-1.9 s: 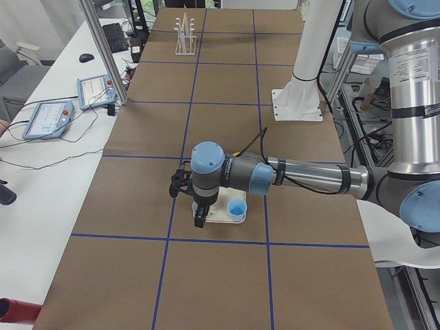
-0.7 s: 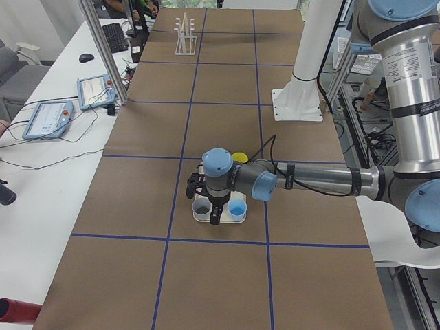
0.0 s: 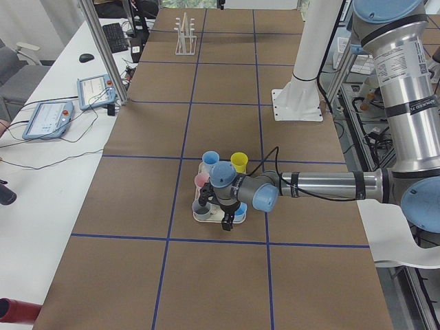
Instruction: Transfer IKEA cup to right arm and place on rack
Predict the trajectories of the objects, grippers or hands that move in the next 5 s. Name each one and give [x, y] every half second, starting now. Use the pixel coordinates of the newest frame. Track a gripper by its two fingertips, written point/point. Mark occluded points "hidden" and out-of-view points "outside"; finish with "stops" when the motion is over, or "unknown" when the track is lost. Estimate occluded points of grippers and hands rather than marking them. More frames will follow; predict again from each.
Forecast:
light blue cup: [236, 210] [236, 210] [236, 210] hidden hidden hidden hidden hidden hidden hidden [213, 52]
robot's left gripper: [230, 227]/[236, 207] [235, 226]/[240, 211] [232, 215]/[233, 215] [215, 210]/[215, 210] [201, 161]/[201, 160] [204, 115]/[204, 114] [216, 92]/[216, 91] [218, 74]/[218, 74] [215, 67]/[215, 66] [213, 68]/[213, 68] [215, 61]/[215, 60]
robot's right gripper: [224, 11]/[222, 7] [224, 12]/[222, 7] [223, 11]/[222, 7] [221, 12]/[220, 9] [214, 14]/[213, 11] [206, 19]/[206, 16] [203, 30]/[203, 28] [204, 39]/[205, 39] [209, 41]/[210, 45] [215, 41]/[217, 50] [217, 38]/[220, 50]

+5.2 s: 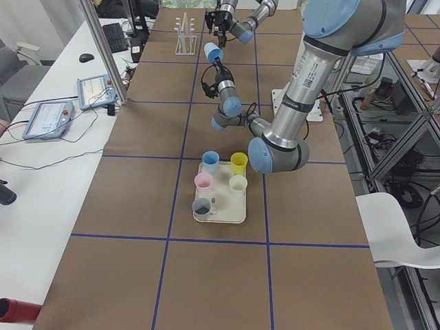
light blue cup: [213, 52] [217, 47] [218, 44] [209, 42] [201, 41] [192, 39] [188, 28] [189, 20] [192, 18] [194, 20] [194, 24]
robot's left gripper: [219, 58]/[218, 58] [224, 52]/[224, 52] [225, 50]/[224, 50] [225, 53]/[221, 47] [218, 61]/[211, 48] [215, 63]/[208, 50] [215, 64]/[208, 52] stops
robot's right gripper: [214, 36]/[218, 50] [212, 34]/[217, 50] [214, 36]/[218, 50] [215, 37]/[218, 48] [205, 35]/[208, 46] [190, 34]/[191, 40] [185, 26]/[186, 27] [186, 13]/[187, 13] [191, 17]/[192, 15] [193, 21]/[194, 19] [192, 23]/[193, 21]

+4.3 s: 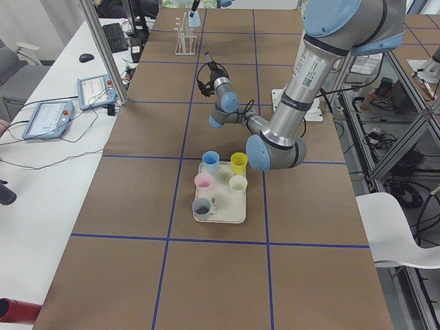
light blue cup: [195, 19] [194, 23] [193, 25] [193, 29] [194, 34] stops
robot's left gripper: [215, 67]/[207, 54] [215, 67]/[208, 54] [215, 67]/[208, 54] [215, 67]/[208, 54] [215, 66]/[208, 54] [209, 69]/[203, 55] [187, 84]/[185, 66] [155, 99]/[156, 79] [140, 147]/[148, 128] [149, 196]/[159, 177] [174, 221]/[180, 200]
robot's right gripper: [193, 20]/[194, 18] [193, 23]/[193, 21] [192, 23]/[192, 21] [193, 29]/[193, 26] [191, 33]/[191, 30] [190, 32]/[191, 28] [191, 27]/[192, 24] [194, 25]/[195, 22] [197, 27]/[197, 24] stops

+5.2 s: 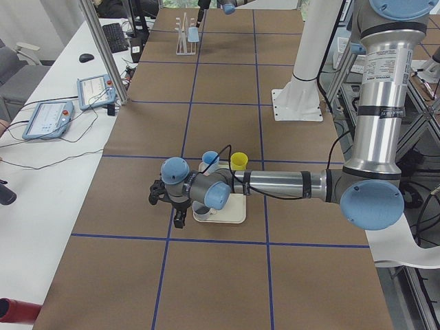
grey cup: [201, 208] [200, 202] [199, 196] [198, 189] [195, 166] [193, 152] hidden hidden hidden [210, 40] [215, 37]
robot's left gripper: [183, 224]/[189, 204] [195, 224]/[199, 206] [200, 218]/[201, 213] [197, 197]/[197, 196] [197, 177]/[197, 176] [194, 142]/[194, 142] [206, 105]/[206, 105] [215, 75]/[215, 75] [212, 57]/[212, 57] [212, 51]/[212, 50] [221, 43]/[221, 43]
robot's right gripper: [199, 29]/[199, 26] [199, 29]/[199, 26] [199, 29]/[199, 26] [199, 29]/[199, 26] [198, 30]/[200, 28] [195, 32]/[199, 31] [194, 36]/[198, 38] [201, 41]/[205, 46] [206, 38]/[211, 47] [214, 27]/[218, 41] [223, 23]/[227, 39]

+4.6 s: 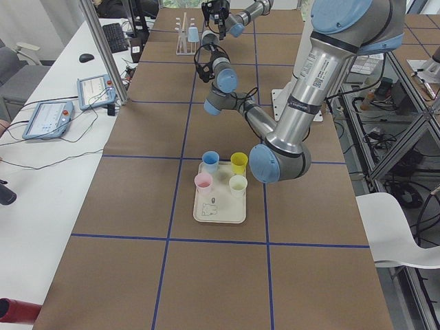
grey cup: [210, 40] [217, 36] [223, 32] [228, 30] [228, 30] [229, 30] [220, 30] [209, 29] [198, 28] [195, 22] [193, 16]
robot's left gripper: [214, 48]/[214, 48] [224, 42]/[224, 41] [230, 39]/[230, 38] [234, 38]/[233, 38] [234, 38]/[234, 38] [234, 38]/[232, 36] [229, 48]/[220, 36] [215, 58]/[208, 44] [212, 65]/[204, 50] [211, 68]/[204, 53] [211, 69]/[204, 54]
robot's right gripper: [216, 25]/[221, 40] [224, 22]/[228, 38] [228, 21]/[231, 38] [227, 18]/[231, 36] [227, 18]/[230, 36] [227, 21]/[230, 34] [225, 19]/[228, 32] [206, 19]/[209, 31] [198, 19]/[200, 26] [194, 11]/[196, 13] [195, 10]/[196, 9]

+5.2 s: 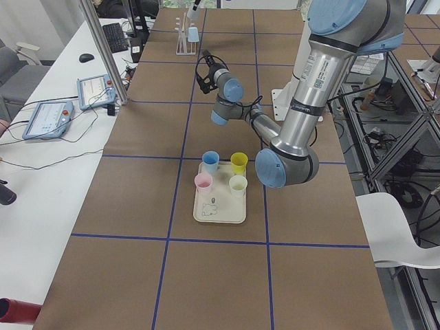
grey cup: [192, 13] [192, 17] [192, 19] [191, 20] [191, 20] [190, 21] [190, 21] [191, 23] [192, 25] stops
robot's right gripper: [196, 11]/[197, 9] [195, 17]/[196, 13] [195, 19]/[196, 16] [194, 20]/[195, 17] [194, 20]/[195, 17] [194, 20]/[195, 17] [193, 21]/[194, 17] [192, 22]/[193, 18] [193, 25]/[194, 21] stops

